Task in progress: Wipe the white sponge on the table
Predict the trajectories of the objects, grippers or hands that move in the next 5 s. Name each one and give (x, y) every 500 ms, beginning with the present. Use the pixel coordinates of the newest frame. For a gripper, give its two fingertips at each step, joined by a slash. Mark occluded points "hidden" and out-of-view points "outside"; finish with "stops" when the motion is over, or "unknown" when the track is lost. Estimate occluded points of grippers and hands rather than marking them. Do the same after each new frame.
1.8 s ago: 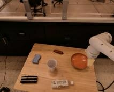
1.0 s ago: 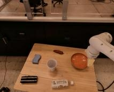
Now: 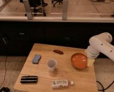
robot's right gripper: (88, 66)/(85, 53) (85, 66)/(81, 53) (78, 66)/(74, 53) (73, 64)/(68, 52) (68, 64)/(63, 52) (64, 63)/(58, 52) (60, 62)/(53, 52) (57, 61)/(49, 52) (55, 60)/(47, 52) (54, 60)/(45, 52) (52, 60)/(43, 53)

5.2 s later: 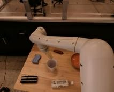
robot's right gripper: (51, 60)/(42, 53) (50, 59)/(41, 53) (49, 59)/(40, 54) (47, 60)/(38, 55) (46, 60)/(37, 56) (46, 60)/(36, 56) (45, 60)/(36, 57) (45, 60)/(36, 57) (45, 60)/(35, 57) (44, 61)/(35, 58) (44, 61)/(35, 58)

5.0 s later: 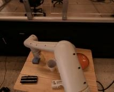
blue-gray sponge: (37, 59) (37, 59) (37, 59) (37, 60) (40, 61) (42, 62) (43, 62) (43, 62) (43, 63) stops
robot's right gripper: (44, 61)/(35, 58) (44, 62)/(35, 59) (44, 62)/(35, 60) (43, 63)/(37, 61) (42, 62)/(38, 61) (41, 62)/(40, 62) (42, 63)/(41, 62) (42, 63)/(41, 63) (42, 63)/(41, 63) (42, 64)/(41, 63) (42, 64)/(41, 64)

